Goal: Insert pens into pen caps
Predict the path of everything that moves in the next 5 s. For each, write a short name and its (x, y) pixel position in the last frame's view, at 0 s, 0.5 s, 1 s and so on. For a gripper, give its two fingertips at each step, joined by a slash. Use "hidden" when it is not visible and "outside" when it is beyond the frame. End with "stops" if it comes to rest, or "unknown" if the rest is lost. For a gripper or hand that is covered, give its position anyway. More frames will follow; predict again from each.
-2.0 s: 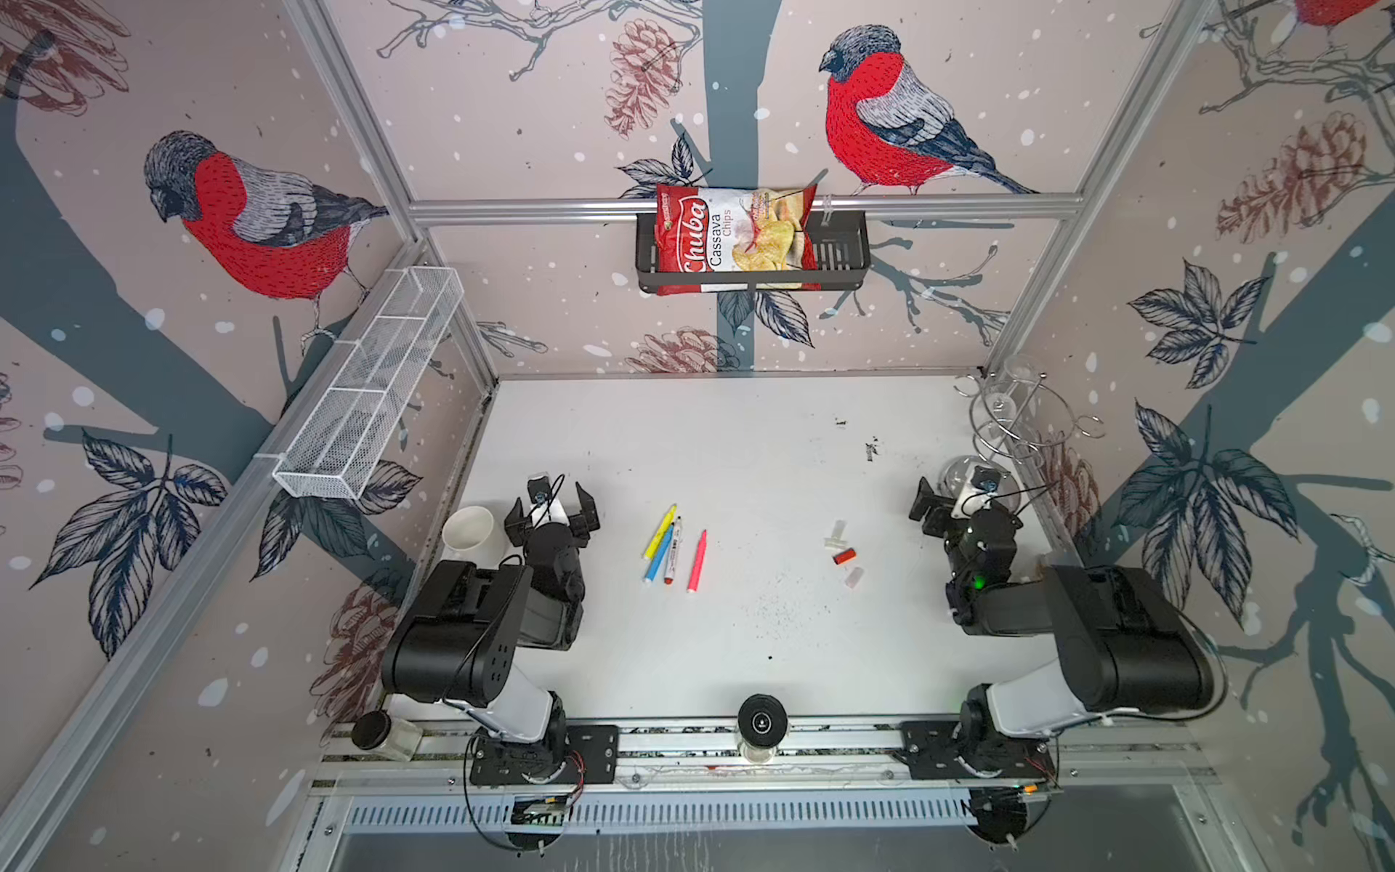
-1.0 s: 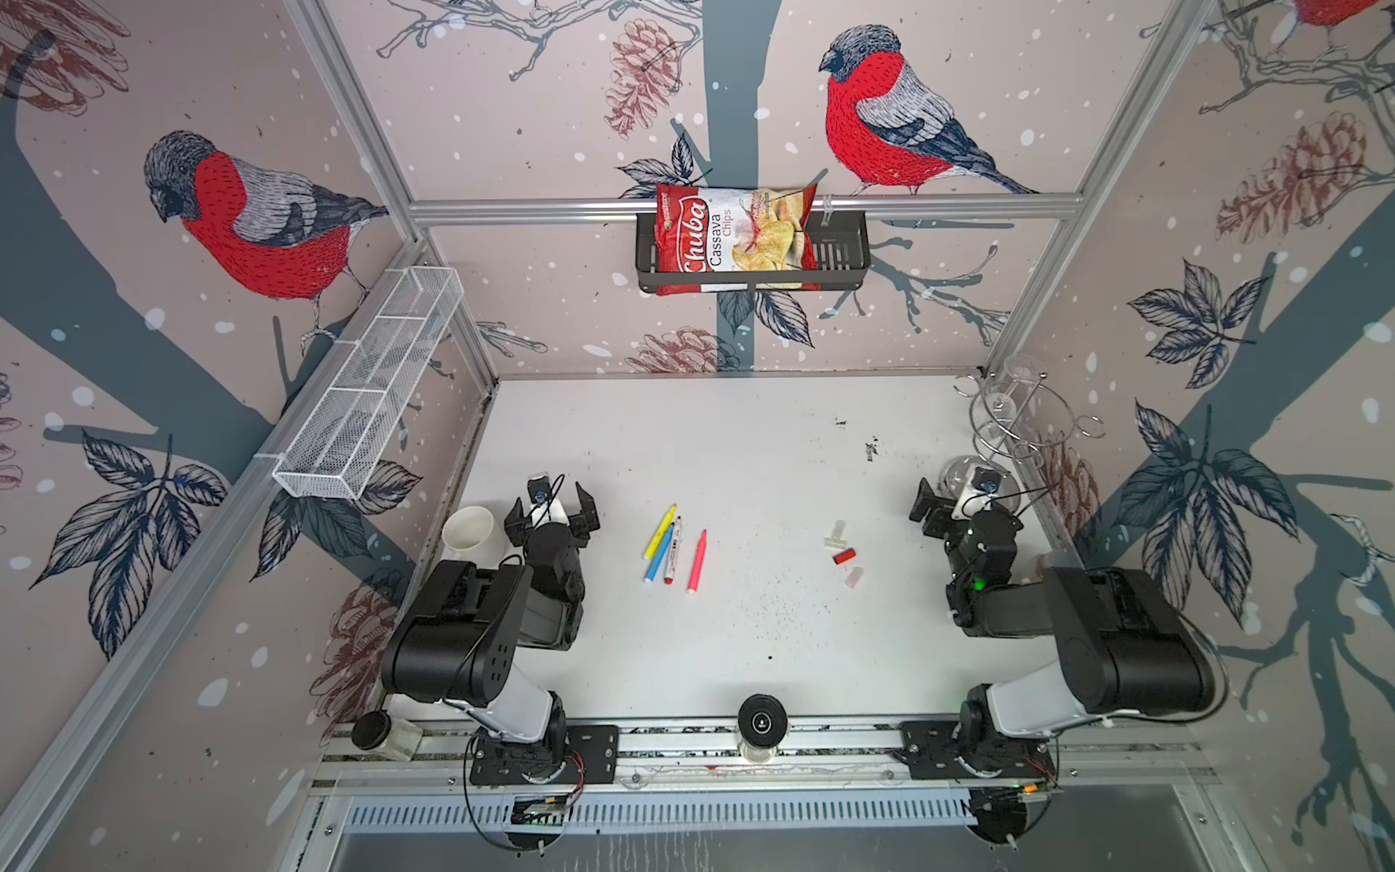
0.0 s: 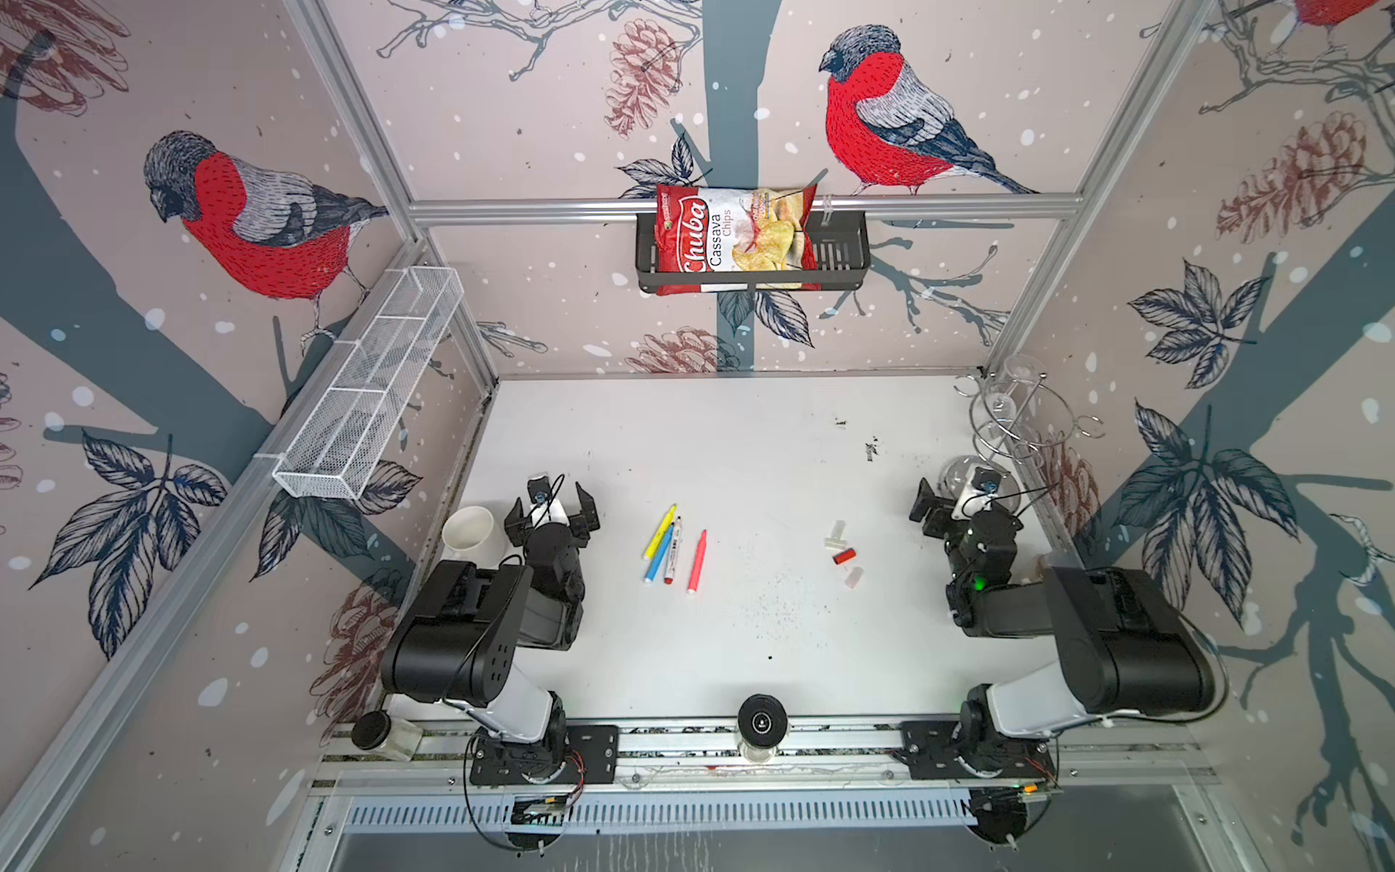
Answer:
robot's left gripper: (521, 500)/(575, 486) (522, 499)/(576, 486) (522, 499)/(576, 486) (536, 464)/(593, 453) (551, 432)/(610, 419) (582, 463)/(629, 454) (638, 479)/(663, 476) (647, 520)/(665, 516) (645, 535)/(664, 532) stops
robot's right gripper: (923, 482)/(977, 493) (923, 482)/(977, 493) (923, 482)/(977, 493) (936, 420)/(992, 434) (897, 436)/(945, 455) (870, 434)/(921, 444) (822, 440)/(869, 445) (812, 469)/(858, 474) (809, 479)/(854, 484) stops

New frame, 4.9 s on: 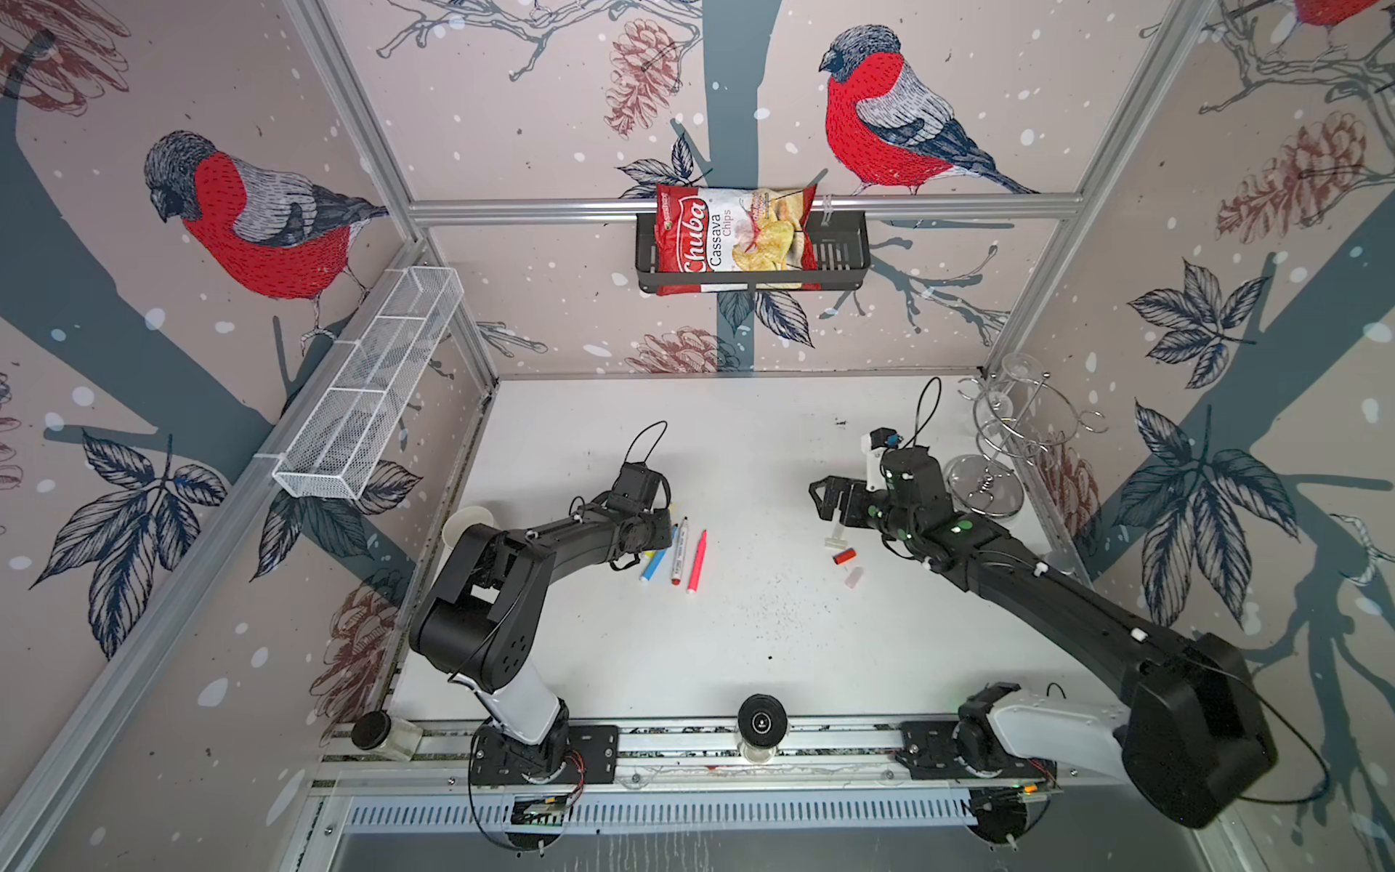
yellow highlighter pen: (658, 532) hidden hidden hidden (656, 501) (682, 508) (711, 508) (717, 508) (723, 508) stops
robot's left gripper: (648, 532)/(664, 531) (644, 528)/(659, 526) (644, 534)/(662, 533) (648, 532)/(653, 532) (649, 505)/(657, 505) (683, 507)/(689, 509) (712, 509)/(717, 512) (719, 506)/(724, 509) stops
robot's right gripper: (811, 488)/(858, 494) (811, 489)/(857, 495) (810, 486)/(857, 492) (813, 484)/(859, 490) (803, 485)/(846, 490) (763, 492)/(787, 486) (727, 494)/(744, 488) (719, 496)/(733, 491) stops

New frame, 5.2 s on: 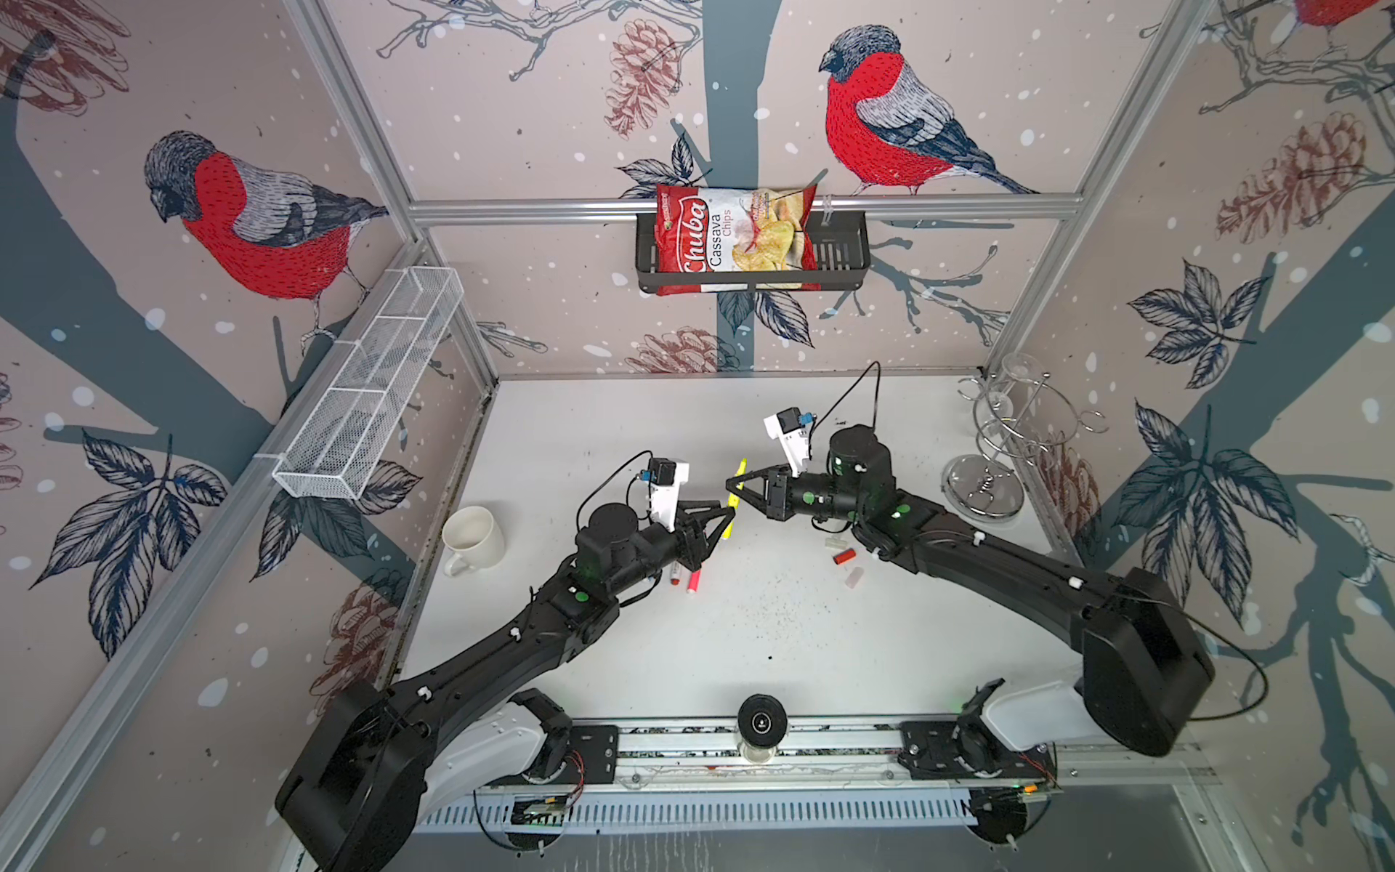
yellow highlighter pen: (735, 499) (741, 497) (737, 501) (731, 502) (712, 504) (697, 507) stops
robot's left gripper: (721, 505)/(734, 512) (732, 508)/(748, 518) (742, 510)/(749, 514) (739, 509)/(745, 512) (719, 511)/(725, 514) (700, 515)/(707, 518) stops
robot's right gripper: (728, 484)/(732, 482) (735, 482)/(739, 480) (730, 487)/(734, 485) (728, 488)/(738, 484) (771, 469)/(796, 466) (811, 466)/(841, 478) (815, 496)/(844, 506) (822, 513)/(848, 521) (824, 523)/(844, 529) (824, 523)/(831, 524) (801, 489)/(808, 491)

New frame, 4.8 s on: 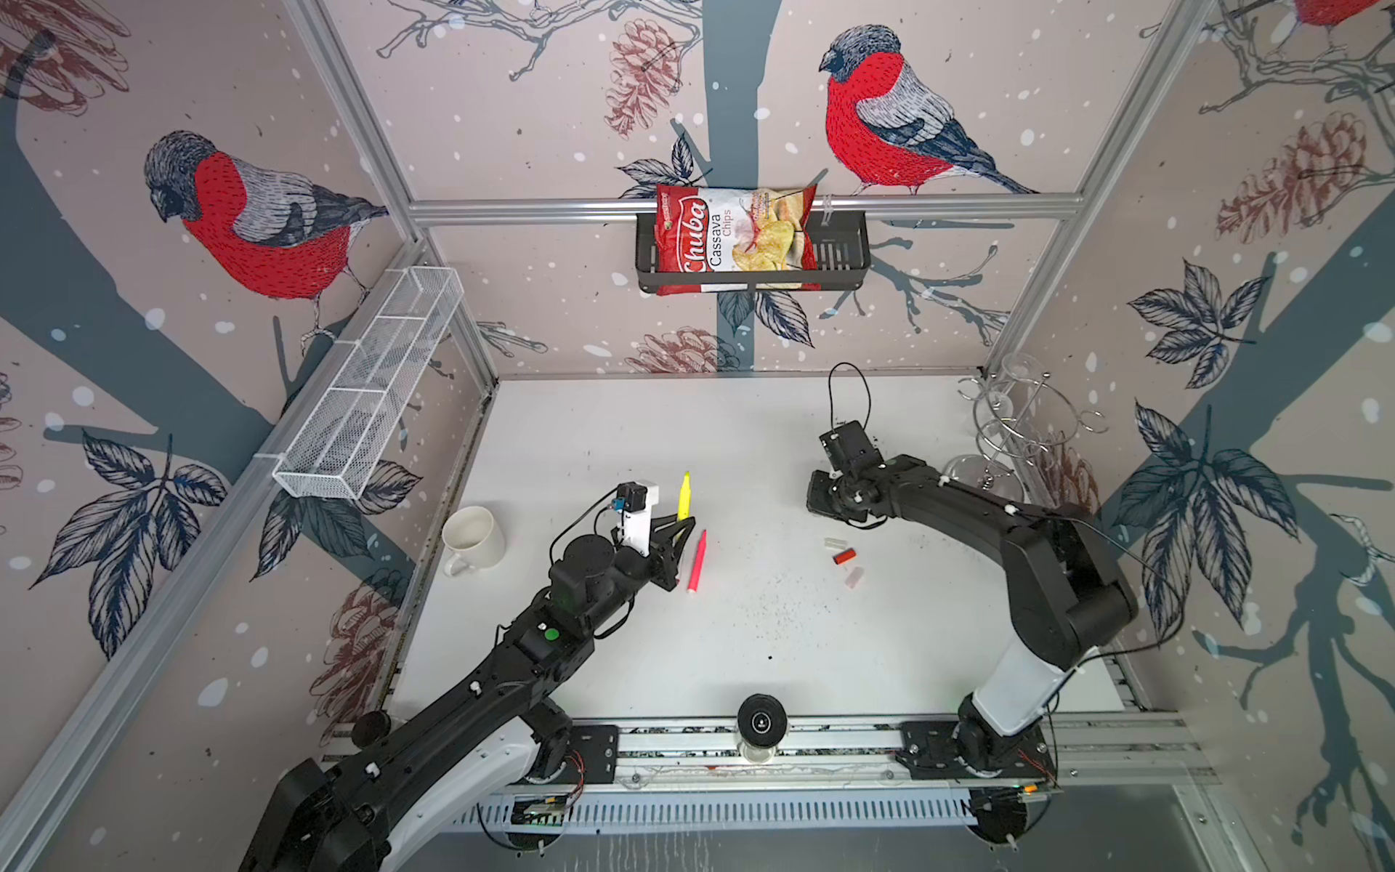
robot's right gripper: (813, 502)/(820, 504) (796, 476)/(802, 477) (835, 487)/(841, 491) (850, 500)/(858, 505) (847, 504)/(859, 511) (819, 508)/(840, 523) (822, 513)/(840, 534) (827, 522)/(842, 544) (827, 529)/(841, 550) (831, 531)/(841, 546) (810, 518)/(820, 528)

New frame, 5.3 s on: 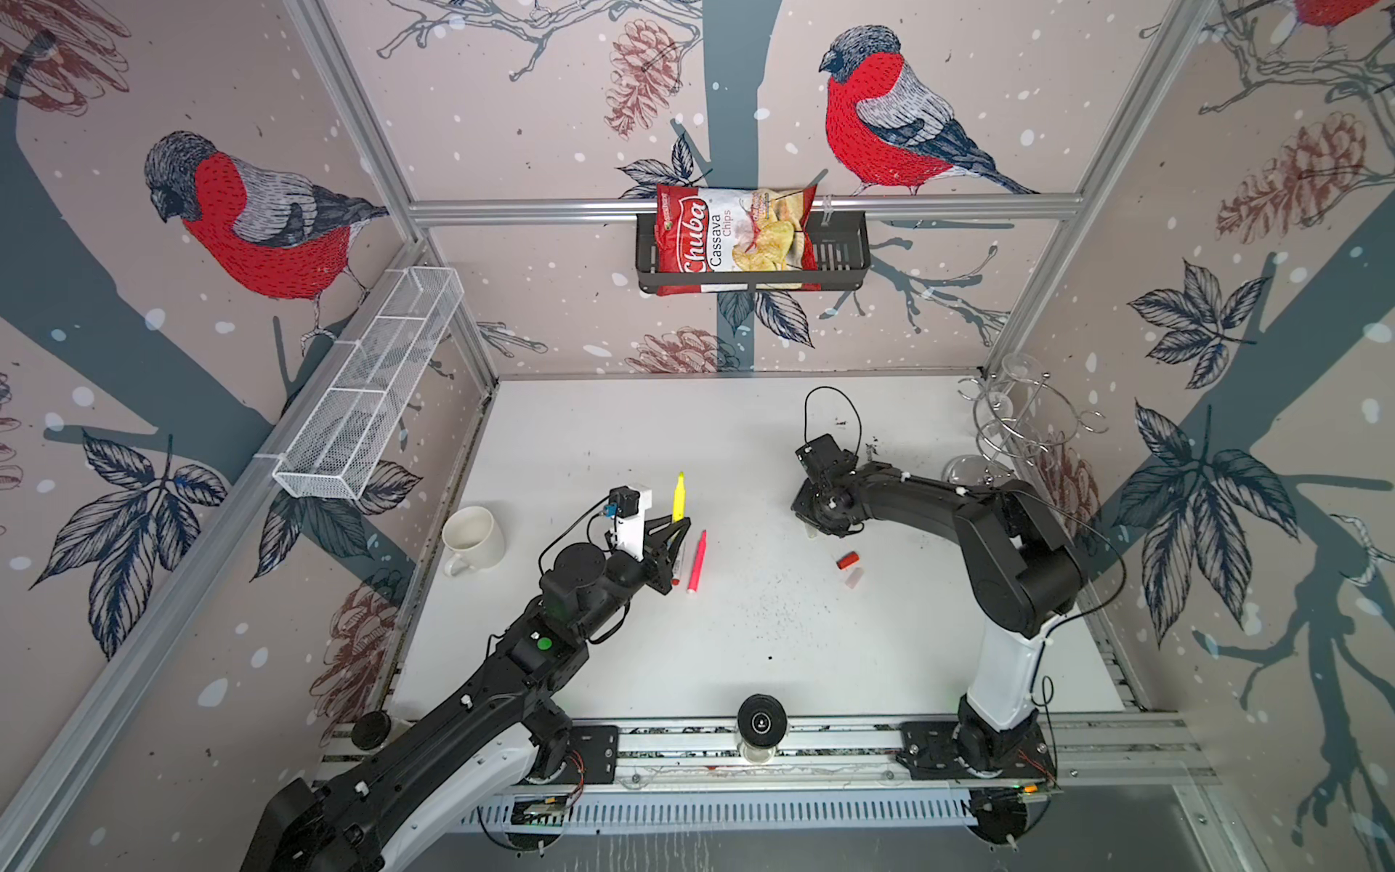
yellow highlighter pen: (678, 510) (674, 508) (671, 508) (671, 507) (669, 506) (669, 506) (671, 507) (680, 510) (707, 517) (737, 524) (743, 521)
robot's left gripper: (681, 517)/(688, 520) (677, 517)/(685, 520) (675, 516)/(683, 519) (674, 516)/(681, 519) (673, 514)/(681, 518) (674, 512)/(681, 516) (673, 513)/(680, 516) (680, 517)/(687, 521) (716, 527)/(722, 532) (743, 532)/(749, 538) (750, 530)/(755, 535)
robot's right gripper: (803, 514)/(815, 520) (801, 514)/(816, 519) (804, 520)/(821, 524) (806, 523)/(815, 525) (805, 529)/(825, 533) (808, 534)/(825, 538) (813, 532)/(815, 532) (790, 484)/(796, 486) (794, 460)/(797, 459) (789, 437)/(792, 436) (771, 447)/(773, 445)

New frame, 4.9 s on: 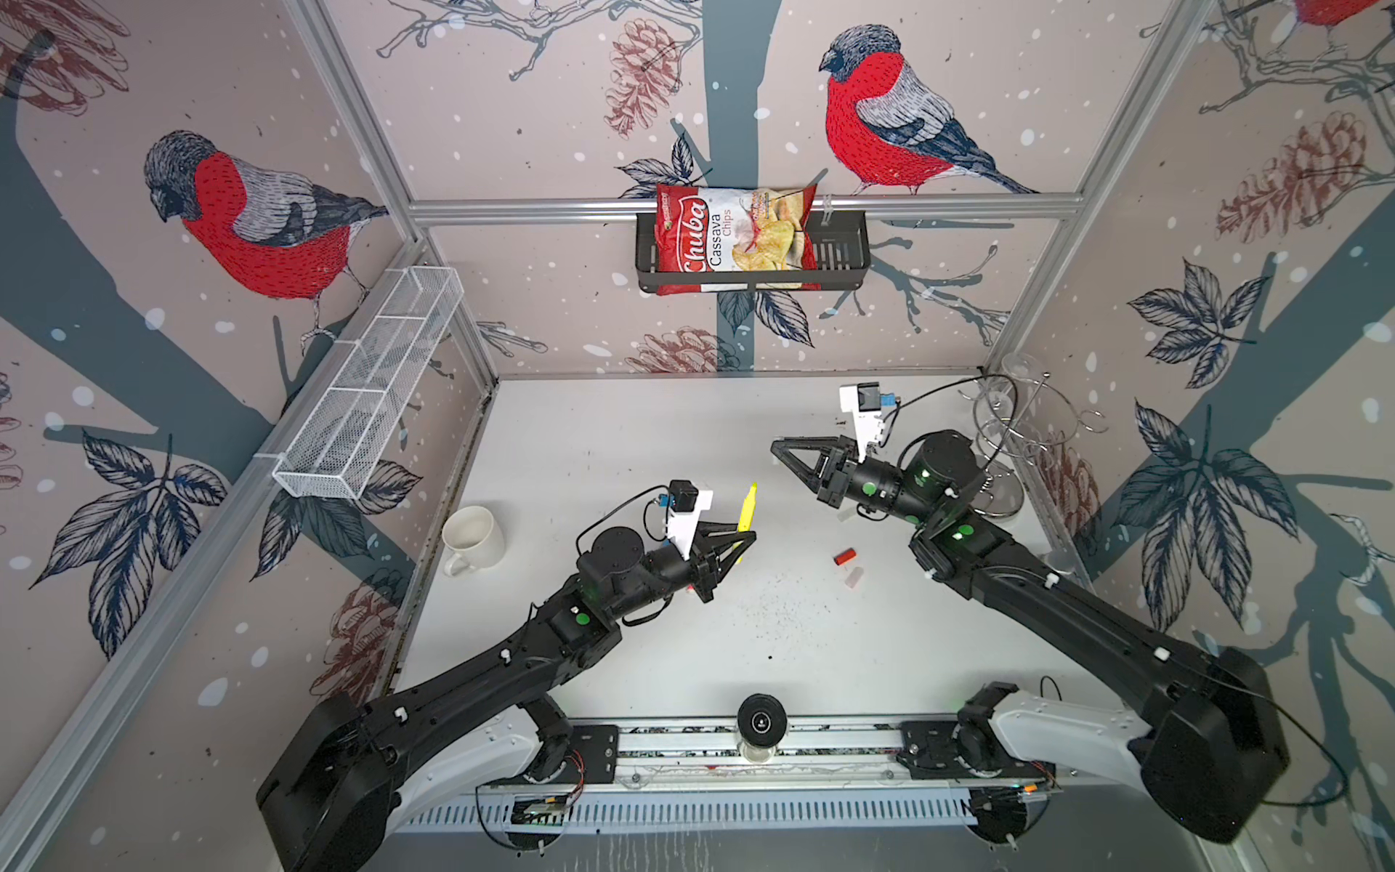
yellow highlighter pen: (743, 521) (743, 519) (743, 518) (743, 517) (743, 518) (743, 511) (732, 504) (723, 508) (718, 511) (711, 513) (704, 515)
clear pen cap: (774, 449) (763, 455) (756, 458) (751, 462) (747, 470) (744, 465) (731, 459) (725, 463) (720, 470) (711, 477) (703, 484)
robot's left gripper: (749, 530)/(755, 536) (751, 527)/(756, 533) (751, 527)/(756, 532) (750, 525)/(755, 531) (749, 521)/(755, 526) (751, 513)/(756, 517) (736, 501)/(742, 504) (725, 503)/(733, 506) (719, 504)/(726, 507) (702, 510)/(709, 514) (700, 511)/(708, 515)
robot's right gripper: (773, 445)/(775, 443) (764, 453)/(765, 451) (756, 455)/(757, 453) (751, 459)/(752, 457) (747, 468)/(749, 466) (745, 463)/(748, 461) (728, 458)/(732, 456) (722, 462)/(727, 460) (716, 471)/(725, 467) (758, 462)/(777, 448) (725, 459)/(744, 443)

